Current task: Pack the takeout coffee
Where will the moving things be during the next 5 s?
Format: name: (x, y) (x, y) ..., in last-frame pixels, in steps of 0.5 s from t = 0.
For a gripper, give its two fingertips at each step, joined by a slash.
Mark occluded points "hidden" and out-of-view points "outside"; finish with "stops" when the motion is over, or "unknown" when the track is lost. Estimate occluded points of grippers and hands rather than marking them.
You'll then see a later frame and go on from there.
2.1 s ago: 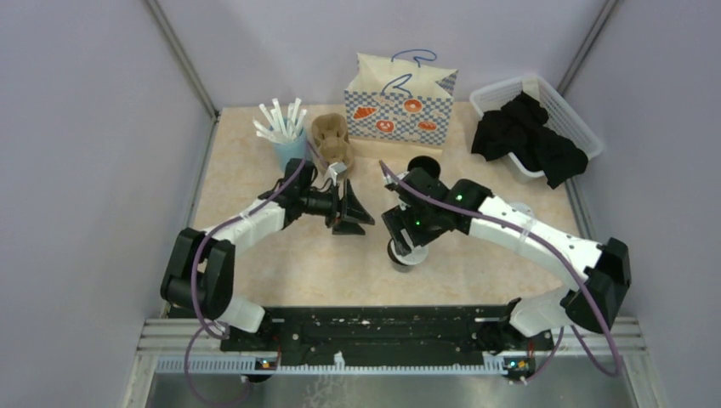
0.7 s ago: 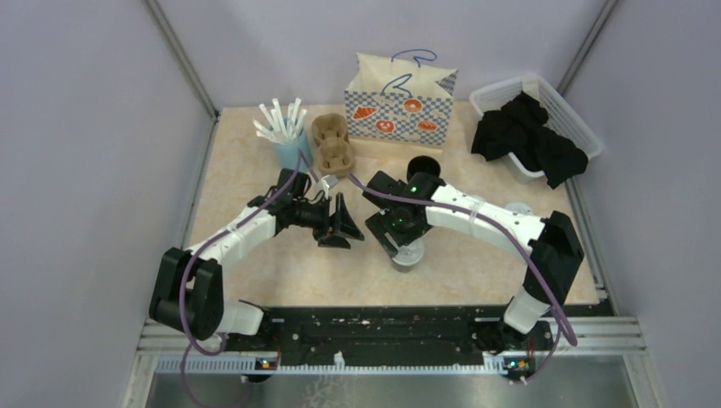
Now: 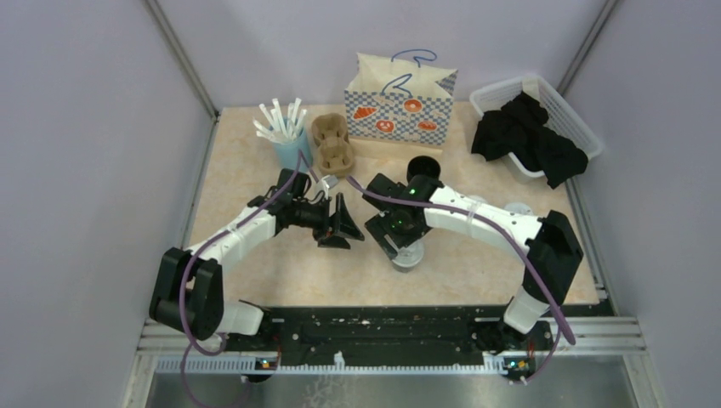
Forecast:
robot's left gripper: (351, 246)/(364, 237) (351, 246)/(364, 237) (352, 246)/(365, 237) (361, 244)/(375, 237) (388, 228)/(405, 233) (396, 236)/(410, 242) (399, 241)/(408, 245) (394, 244)/(408, 248) (382, 245)/(399, 246) (379, 257)/(394, 253) (382, 257)/(396, 252)
robot's right gripper: (394, 255)/(416, 237) (394, 256)/(418, 238) (393, 257)/(420, 236) (391, 235)/(421, 219) (416, 261)/(432, 263) (414, 262)/(425, 263) (416, 257)/(424, 259) (415, 256)/(424, 258) (412, 256)/(424, 259) (414, 258)/(421, 259) (414, 254)/(418, 255)

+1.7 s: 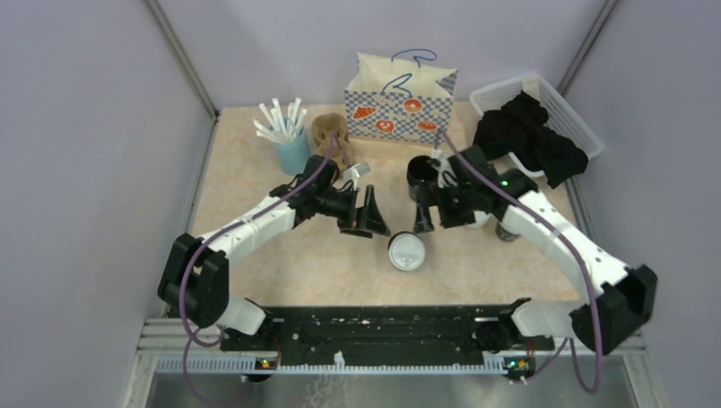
robot's left gripper: (373, 236)/(390, 233) (391, 232)/(408, 238) (397, 238)/(410, 243) (398, 242)/(407, 246) (389, 244)/(406, 248) (378, 253)/(395, 251) stops
robot's right gripper: (414, 232)/(442, 227) (414, 262)/(429, 263) (414, 259)/(424, 261) (416, 256)/(424, 258) (414, 255)/(425, 258) (413, 257)/(422, 259) (415, 258)/(420, 259) (413, 252)/(417, 253) (409, 252)/(414, 254) (406, 254)/(411, 255) (407, 248)/(420, 252)

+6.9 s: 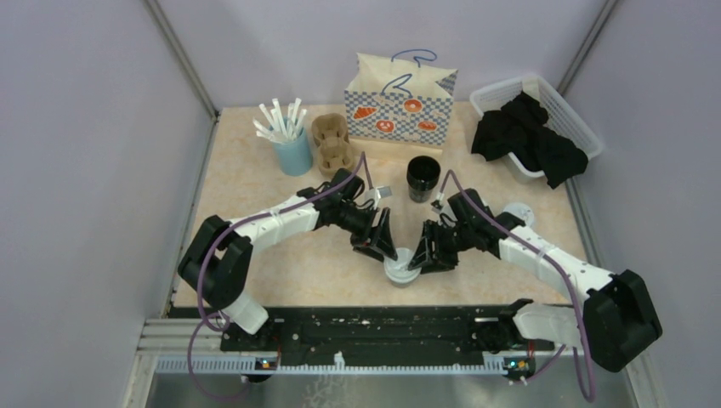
black coffee cup: (401, 269) (403, 273) (404, 276) (406, 280) (408, 283) (409, 287) (411, 290) (413, 294) (415, 297) (416, 301) (418, 304)
white cup lid: (401, 266) (401, 270) (402, 274) (402, 278) (402, 281) (403, 285) (403, 289) (403, 293) (404, 297) (404, 301) (404, 305)
robot's left gripper: (385, 259)/(397, 258) (383, 263)/(393, 262) (381, 269)/(389, 269) (382, 270)/(390, 270) (382, 274)/(389, 273) (372, 282)/(381, 281) (374, 272)/(387, 272) (375, 273)/(389, 272) (369, 283)/(384, 282) (382, 292)/(388, 290) (392, 300)/(400, 298)
robot's right gripper: (409, 267)/(419, 271) (409, 268)/(416, 271) (408, 268)/(414, 270) (405, 259)/(416, 265) (401, 257)/(412, 264) (396, 244)/(408, 252) (408, 225)/(430, 228) (407, 293)/(430, 285) (395, 298)/(426, 293) (416, 293)/(445, 300) (422, 298)/(450, 308)

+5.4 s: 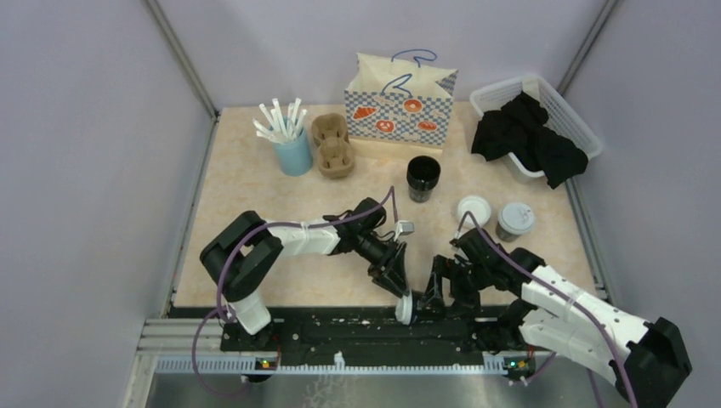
black coffee cup: (419, 307) (419, 300) (418, 293) (418, 287) (417, 280) (417, 274) (417, 267) (416, 260) (416, 254) (415, 247) (415, 240)
white cup lid: (404, 308) (404, 301) (403, 294) (403, 287) (402, 280) (402, 273) (401, 266) (401, 258) (400, 251) (400, 244) (399, 237)
robot's left gripper: (404, 296)/(410, 294) (405, 290)/(410, 289) (401, 284)/(406, 284) (384, 266)/(396, 264) (377, 256)/(390, 253) (382, 249)/(394, 247) (389, 243)/(399, 240) (398, 235)/(409, 233) (399, 238)/(411, 236) (394, 224)/(407, 220) (397, 216)/(412, 212)
robot's right gripper: (421, 303)/(445, 313) (418, 304)/(436, 312) (413, 299)/(429, 306) (395, 277)/(416, 284) (392, 254)/(415, 260) (404, 244)/(422, 250) (410, 250)/(421, 256) (405, 251)/(418, 257) (409, 245)/(429, 252) (426, 208)/(438, 215) (421, 204)/(428, 209)

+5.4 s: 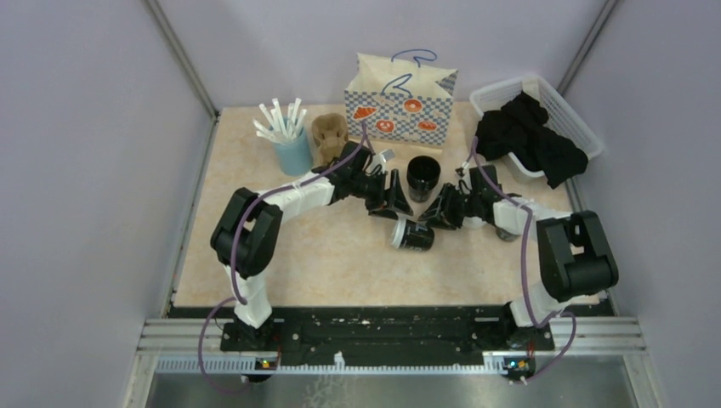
black coffee cup: (415, 236) (414, 237) (412, 239) (412, 234) (412, 228) (403, 217) (394, 210) stops
white cup lid: (399, 232) (399, 233) (399, 234) (398, 230) (398, 226) (390, 220) (384, 216) stops
robot's left gripper: (399, 217)/(413, 213) (396, 227)/(411, 222) (399, 231)/(414, 227) (398, 224)/(413, 220) (415, 233)/(429, 231) (384, 212)/(400, 210) (347, 218)/(363, 211) (352, 203)/(366, 196) (354, 203)/(368, 196) (344, 208)/(360, 204) (337, 214)/(354, 213)
robot's right gripper: (419, 219)/(425, 223) (426, 226)/(440, 234) (421, 241)/(429, 248) (413, 238)/(421, 245) (410, 236)/(419, 245) (403, 221)/(422, 223) (380, 208)/(403, 197) (382, 194)/(409, 203) (384, 195)/(405, 213) (385, 193)/(403, 215) (384, 196)/(396, 216)

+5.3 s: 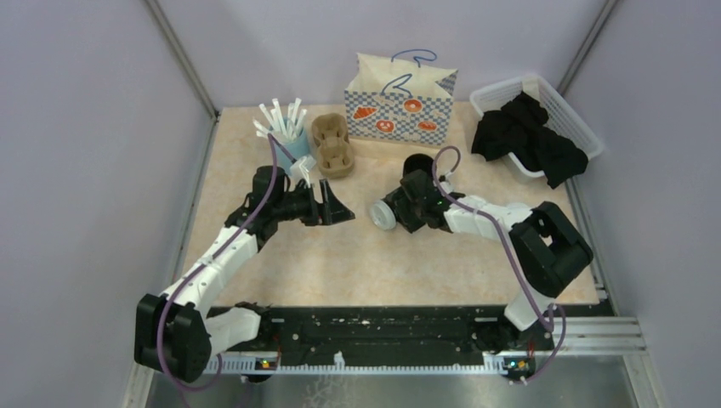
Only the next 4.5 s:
black coffee cup: (393, 210) (391, 235) (377, 250) (367, 260) (368, 264) (371, 266) (373, 267) (374, 265) (370, 259) (367, 255)
white cup lid: (383, 215) (381, 239) (370, 253) (361, 261) (361, 267) (363, 270) (362, 273) (360, 273) (356, 266) (353, 260)
robot's left gripper: (337, 216)/(354, 215) (338, 222)/(354, 220) (339, 240)/(354, 234) (336, 262)/(351, 251) (340, 275)/(355, 262) (350, 275)/(365, 263) (354, 266)/(368, 255) (347, 256)/(365, 249) (323, 230)/(346, 227) (292, 219)/(319, 214)
robot's right gripper: (387, 199)/(399, 218) (384, 214)/(394, 236) (373, 236)/(381, 263) (360, 246)/(369, 273) (363, 251)/(374, 279) (364, 251)/(375, 279) (368, 252)/(381, 282) (369, 244)/(387, 273) (370, 210)/(398, 207) (361, 245)/(377, 216)

